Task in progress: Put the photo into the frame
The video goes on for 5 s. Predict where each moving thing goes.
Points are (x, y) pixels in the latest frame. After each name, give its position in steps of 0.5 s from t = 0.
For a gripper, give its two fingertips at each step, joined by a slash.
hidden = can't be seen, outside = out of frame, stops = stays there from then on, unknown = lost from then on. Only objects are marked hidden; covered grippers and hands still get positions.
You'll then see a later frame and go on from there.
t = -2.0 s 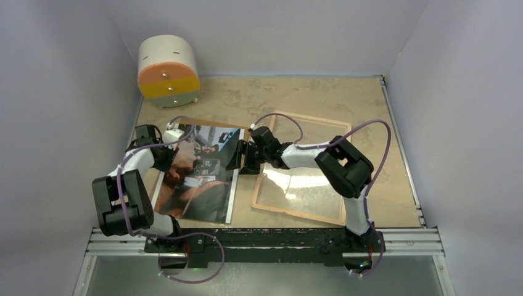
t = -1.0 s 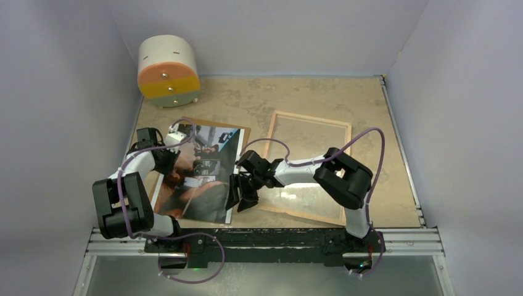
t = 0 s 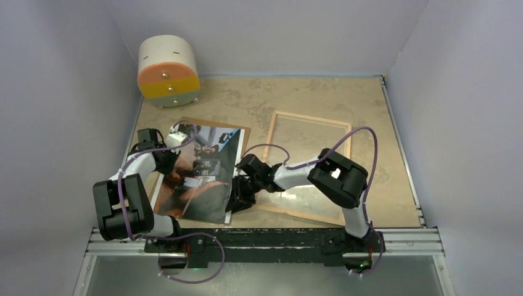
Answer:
printed photo: (201, 172) (201, 172) (201, 172) (201, 172) (201, 172) (202, 171) (205, 170) (218, 171) (226, 173) stops
robot's left gripper: (168, 168)/(172, 170) (168, 168)/(172, 170) (168, 168)/(171, 170) (169, 168)/(171, 170) (169, 168)/(171, 170) (169, 168)/(171, 170) (159, 160)/(176, 169) (156, 141)/(176, 152) (169, 161)/(186, 173) (167, 166)/(184, 178) (168, 166)/(184, 178)
robot's right gripper: (226, 211)/(230, 213) (226, 209)/(230, 210) (229, 207)/(232, 209) (227, 201)/(237, 206) (229, 205)/(234, 207) (230, 205)/(231, 205) (230, 201)/(230, 201) (266, 175)/(266, 175) (281, 190)/(290, 192) (263, 176)/(275, 178) (261, 180)/(269, 181)

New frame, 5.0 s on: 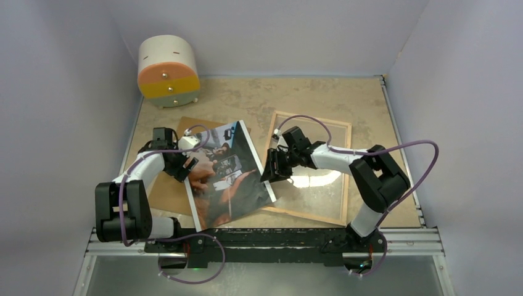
printed photo: (226, 173) (226, 172) (226, 172) (266, 100) (319, 93) (308, 160) (301, 166) (306, 169) (313, 168) (312, 167) (309, 167)
robot's left gripper: (168, 166)/(184, 178) (168, 166)/(184, 178) (167, 165)/(185, 177) (158, 123)/(180, 135) (162, 133)/(184, 145) (162, 136)/(184, 148) (162, 138)/(184, 149) stops
robot's right gripper: (261, 180)/(269, 181) (257, 177)/(261, 178) (257, 179)/(257, 179) (286, 117)/(286, 117) (311, 91)/(311, 91) (286, 169)/(286, 169) (262, 174)/(262, 174) (274, 168)/(274, 168) (282, 170)/(282, 170) (286, 173)/(286, 173) (273, 178)/(295, 172)

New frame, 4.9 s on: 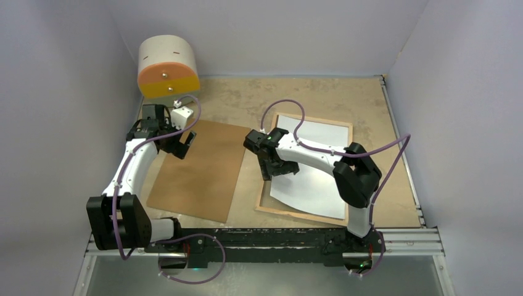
brown backing board: (202, 167) (202, 167) (202, 167) (202, 167) (202, 167) (202, 168) (198, 166) (193, 160) (205, 162) (215, 159) (236, 122)
robot's left gripper: (164, 140)/(186, 152) (165, 142)/(187, 153) (156, 139)/(178, 150) (131, 151)/(154, 159) (137, 153)/(159, 160) (147, 149)/(168, 157) (151, 147)/(170, 157) (165, 143)/(181, 155) (177, 148)/(191, 159) (181, 147)/(196, 159) (191, 116)/(202, 143)
robot's right gripper: (275, 177)/(294, 172) (267, 176)/(290, 171) (248, 163)/(271, 162) (226, 164)/(247, 165) (220, 168)/(241, 172) (219, 167)/(239, 173) (217, 170)/(233, 177) (210, 151)/(217, 158) (210, 152)/(217, 160) (231, 156)/(232, 156) (255, 116)/(255, 116)

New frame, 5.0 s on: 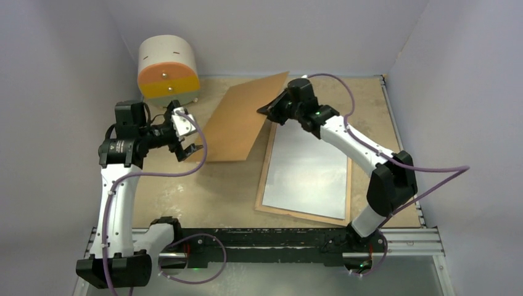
brown backing board: (238, 119) (237, 110) (227, 111) (227, 115) (237, 109) (240, 122) (237, 125) (236, 124) (243, 121) (266, 112) (292, 122)
robot's left gripper: (192, 117)/(203, 145) (202, 120)/(208, 150) (208, 127)/(210, 142) (213, 124)/(213, 126) (217, 114)/(217, 116) (215, 122)/(215, 124) (214, 125)/(214, 127) (212, 124)/(212, 126) (186, 60)/(208, 88) (192, 66)/(215, 91) (218, 105)/(233, 122)
robot's right gripper: (258, 112)/(258, 112) (260, 107)/(261, 107) (250, 108)/(250, 108) (241, 107)/(246, 125) (267, 117)/(280, 109) (274, 136)/(281, 109) (253, 143)/(255, 118) (242, 128)/(242, 127) (247, 116)/(247, 116) (286, 91)/(286, 91) (328, 95)/(328, 95)

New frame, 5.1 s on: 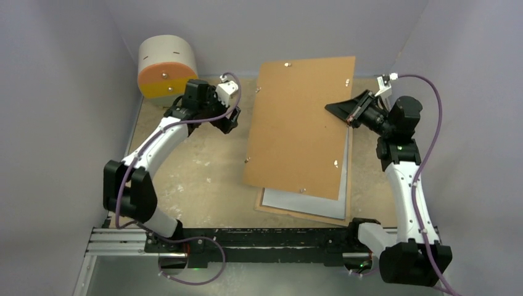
printed photo: (307, 168) (307, 168) hidden hidden (307, 168) (307, 168) (305, 167) (289, 162) (274, 156) (263, 153) (263, 153)
brown backing board: (300, 126) (289, 133) (288, 137) (288, 138) (288, 141) (288, 144) (288, 145) (287, 147) (286, 150) (284, 150) (277, 150)
wooden picture frame: (307, 168) (307, 168) (307, 168) (307, 168) (307, 168) (307, 167) (303, 166) (288, 161) (273, 157) (263, 154) (263, 154)
robot's left gripper: (221, 110)/(237, 124) (239, 126)/(254, 134) (253, 133)/(267, 141) (260, 134)/(272, 141) (261, 135)/(272, 141) (265, 135)/(276, 142) (261, 132)/(271, 139) (234, 127)/(243, 131) (212, 131)/(227, 137) (204, 107)/(222, 118) (197, 133)/(213, 142)
robot's right gripper: (327, 105)/(327, 105) (325, 110)/(325, 110) (325, 112)/(325, 112) (323, 114)/(323, 114) (321, 118)/(321, 118) (320, 121)/(320, 121) (319, 122)/(319, 122) (316, 127)/(316, 127) (313, 131)/(313, 131) (301, 125)/(301, 125) (290, 128)/(290, 128)

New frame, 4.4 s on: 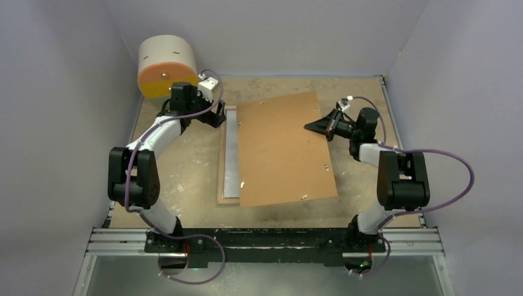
brown backing board: (284, 150) (278, 150) (272, 150) (266, 150) (265, 150) stops
robot's left gripper: (207, 108)/(225, 118) (196, 129)/(212, 139) (203, 140)/(216, 148) (210, 142)/(220, 148) (213, 143)/(220, 147) (215, 143)/(220, 146) (216, 144)/(220, 147) stops
robot's right gripper: (304, 126)/(304, 126) (290, 127)/(290, 127) (287, 129)/(287, 129) (286, 128)/(286, 128) (285, 129)/(285, 129) (284, 127)/(284, 127) (282, 129)/(282, 129) (282, 129)/(282, 129) (282, 132)/(282, 132) (274, 130)/(285, 137) (272, 133)/(291, 140)

